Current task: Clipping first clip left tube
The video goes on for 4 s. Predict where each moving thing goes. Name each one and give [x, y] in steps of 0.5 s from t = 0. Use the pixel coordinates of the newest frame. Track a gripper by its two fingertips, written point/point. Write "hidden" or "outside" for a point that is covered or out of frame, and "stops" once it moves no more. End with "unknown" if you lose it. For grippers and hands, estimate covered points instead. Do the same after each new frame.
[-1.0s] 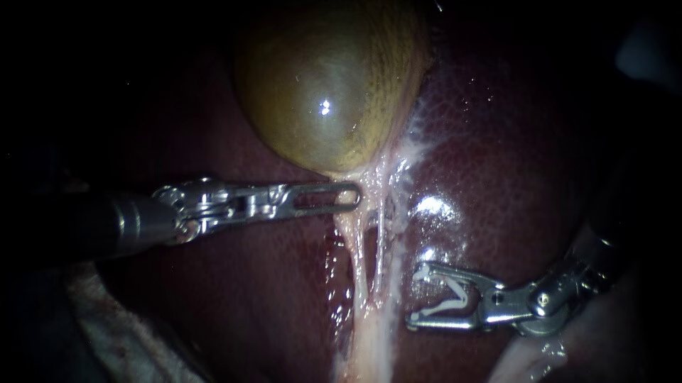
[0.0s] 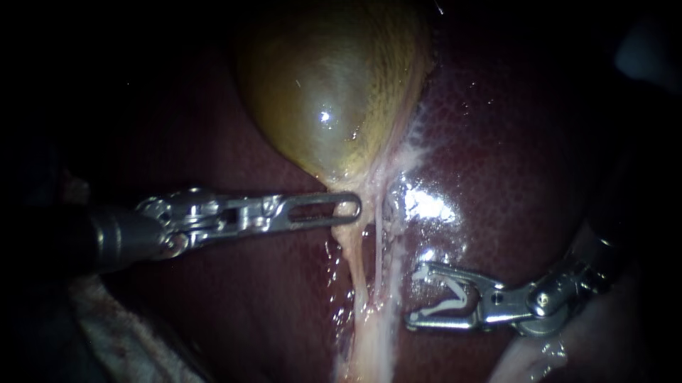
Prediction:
white surgical clip: [441, 295] [430, 294] [410, 290] [390, 294] [378, 297] [365, 301] [360, 304] stops
right gripper: [418, 266]/[408, 324] [408, 266]/[397, 323] [390, 265]/[380, 317] [370, 269]/[359, 320] [362, 272]/[346, 323] [344, 277]/[335, 324] [338, 281]/[329, 328] [336, 284]/[328, 316] [338, 289]/[335, 303]

